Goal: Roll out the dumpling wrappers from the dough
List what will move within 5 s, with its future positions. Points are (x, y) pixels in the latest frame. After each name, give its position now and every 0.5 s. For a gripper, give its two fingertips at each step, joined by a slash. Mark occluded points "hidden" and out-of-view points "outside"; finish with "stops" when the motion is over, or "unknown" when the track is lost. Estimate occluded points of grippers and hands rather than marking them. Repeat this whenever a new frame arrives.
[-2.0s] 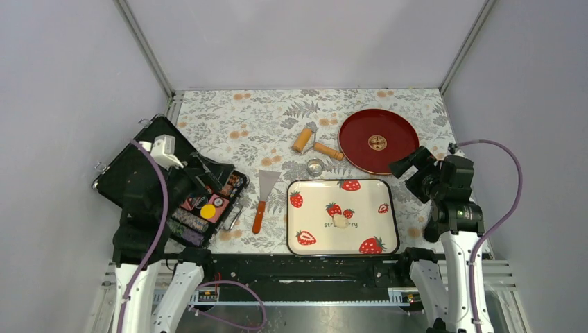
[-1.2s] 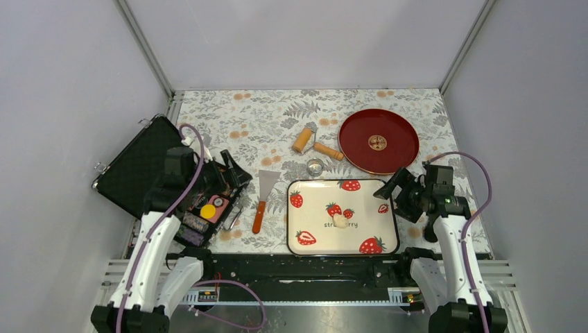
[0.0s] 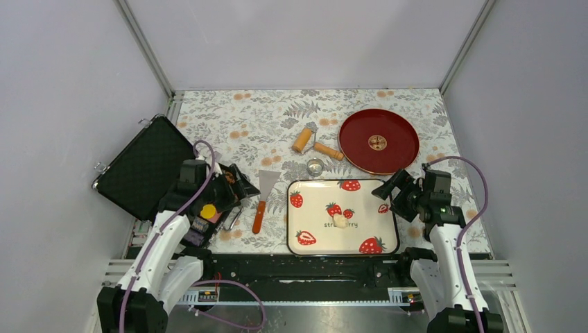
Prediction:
robot's left gripper: (241, 202)/(259, 191) (261, 217)/(281, 208) (278, 217)/(296, 210) (284, 217)/(296, 212) (277, 213)/(295, 207) (266, 194)/(289, 190) (269, 176)/(291, 173) (293, 157)/(311, 156) (307, 146)/(318, 146) (308, 150)/(314, 150) (310, 152)/(311, 152)
robot's right gripper: (373, 192)/(390, 206) (373, 196)/(390, 212) (385, 200)/(405, 217) (374, 205)/(394, 220) (368, 202)/(388, 217) (376, 198)/(398, 213) (372, 194)/(393, 208) (370, 195)/(390, 210) stops

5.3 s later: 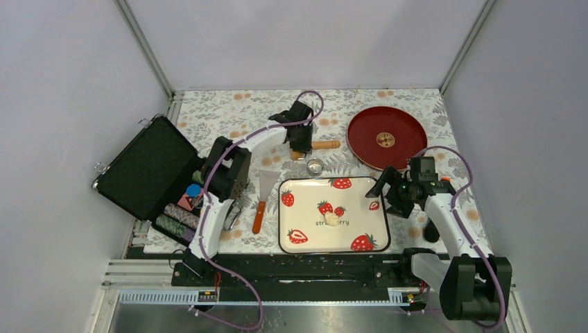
wooden dough roller: (311, 145) (304, 145) (293, 132) (275, 152) (272, 195) (275, 219) (282, 223) stops
robot's left gripper: (306, 152)/(310, 152) (303, 154)/(304, 154) (293, 147)/(294, 147) (271, 157)/(271, 157) (267, 211)/(268, 211) (271, 226)/(271, 226) (278, 230)/(279, 230) stops
robot's right gripper: (366, 195)/(386, 209) (366, 195)/(385, 209) (367, 192)/(386, 206) (367, 188)/(385, 201) (355, 192)/(369, 205) (323, 203)/(337, 214) (297, 210)/(311, 219) (286, 213)/(299, 221) (285, 212)/(297, 219) (284, 214)/(296, 222) (282, 217)/(295, 224)

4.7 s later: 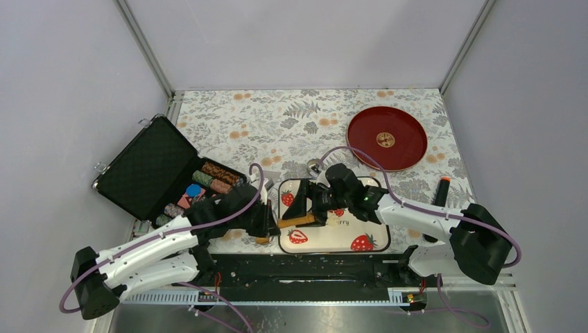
wooden dough roller: (284, 225) (284, 225) (284, 225) (285, 227) (285, 228) (294, 228) (328, 212) (342, 208) (337, 212) (329, 212) (330, 206)
robot's left gripper: (279, 232)/(280, 232) (279, 233)/(280, 233) (279, 233)/(280, 233) (279, 234)/(279, 234) (276, 233)/(282, 234) (281, 216)/(298, 217) (274, 207)/(290, 202) (272, 222)/(287, 219) (279, 221)/(287, 220) (281, 219)/(282, 218) (272, 220)/(274, 219)
robot's right gripper: (283, 217)/(295, 224) (282, 217)/(295, 224) (281, 216)/(294, 223) (285, 219)/(291, 222) (286, 221)/(291, 223) (295, 223)/(301, 224) (329, 208)/(336, 208) (342, 205)/(350, 206) (338, 208)/(345, 209) (332, 209)/(339, 209) (332, 204)/(340, 204)

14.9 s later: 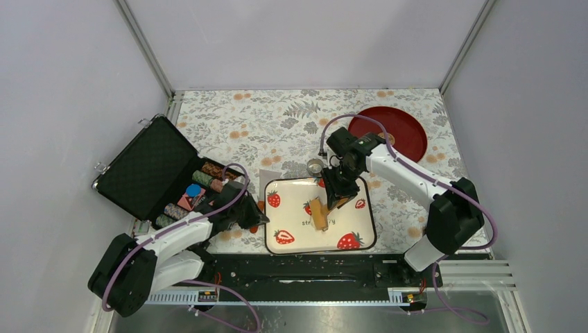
wooden dough roller: (328, 208) (326, 210) (324, 211) (323, 211) (323, 211) (322, 212) (321, 212) (320, 212) (318, 213) stops
robot's right gripper: (331, 211)/(339, 209) (329, 213)/(336, 211) (328, 214)/(335, 212) (327, 214)/(334, 212) (326, 214)/(333, 212) (324, 214)/(331, 212) (323, 215)/(330, 212) (322, 215)/(328, 212) stops

